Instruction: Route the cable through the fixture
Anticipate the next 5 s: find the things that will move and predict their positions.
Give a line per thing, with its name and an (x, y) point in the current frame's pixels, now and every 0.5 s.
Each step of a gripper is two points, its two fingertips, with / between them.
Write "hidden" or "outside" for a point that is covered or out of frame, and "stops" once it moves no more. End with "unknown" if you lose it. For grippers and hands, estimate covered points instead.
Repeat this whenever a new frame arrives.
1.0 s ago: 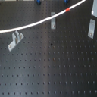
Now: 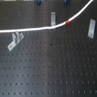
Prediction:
white cable with red band: (51, 28) (50, 28) (50, 29) (50, 31) (50, 32) (50, 32) (50, 33) (50, 34) (49, 33) (49, 33) (50, 34)
robot gripper: outside outside (93, 15)/(94, 16) (88, 19)/(89, 19) (86, 21)/(87, 22) (86, 22)/(88, 22) (89, 23)/(90, 23) (89, 25)/(91, 25) (91, 24)/(92, 25) (92, 25)/(93, 25) (90, 24)/(92, 25)

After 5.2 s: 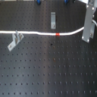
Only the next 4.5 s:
white cable with red band: (50, 34) (50, 34) (50, 34) (49, 34) (49, 34) (49, 33) (49, 34) (49, 34) (48, 35) (47, 35)
robot gripper: (89, 24)/(91, 25) (88, 24)/(90, 25) (88, 24)/(90, 25) (88, 25)/(90, 26) (88, 27)/(90, 28) (88, 29)/(89, 30) (87, 30)/(89, 31) (85, 31)/(87, 32) (77, 33)/(79, 34) (73, 35)/(74, 35)

